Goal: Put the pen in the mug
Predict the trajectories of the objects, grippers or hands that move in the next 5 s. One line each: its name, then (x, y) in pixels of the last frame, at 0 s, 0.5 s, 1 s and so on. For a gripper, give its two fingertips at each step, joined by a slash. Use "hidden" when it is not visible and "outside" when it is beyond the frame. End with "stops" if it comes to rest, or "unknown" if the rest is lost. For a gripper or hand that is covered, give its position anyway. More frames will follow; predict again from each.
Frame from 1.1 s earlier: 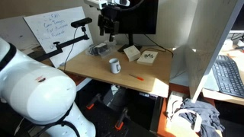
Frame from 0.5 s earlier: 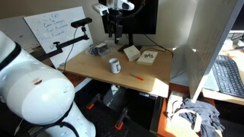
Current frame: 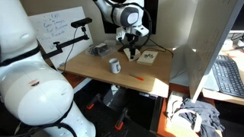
pen with orange cap: (137, 77) (137, 77) (137, 77) (137, 77) (137, 77) (138, 75) (137, 66) (132, 58) (125, 54) (125, 54) (122, 53)
gripper: (132, 58)/(131, 51) (137, 68)/(140, 61) (135, 75)/(141, 70) (136, 78)/(141, 74) (137, 79)/(141, 76) (139, 78)/(140, 77) (138, 68)/(139, 67) (133, 58)/(133, 57) (128, 54)/(127, 53) (127, 54)/(126, 53) (127, 52)/(125, 51)

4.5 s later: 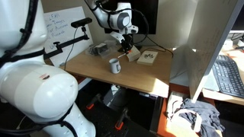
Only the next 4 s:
pen with orange cap: (125, 54) (122, 53) (120, 52) (118, 51) (116, 52) (114, 53) (112, 53) (114, 57) (114, 65)
gripper: (127, 54)/(126, 53) (127, 52)/(125, 51) (124, 50)/(122, 50) (120, 49)/(118, 48) (116, 51)/(114, 50) (110, 51)/(109, 50) (113, 51)/(112, 51) (114, 55)/(113, 55) (116, 57)/(112, 57)

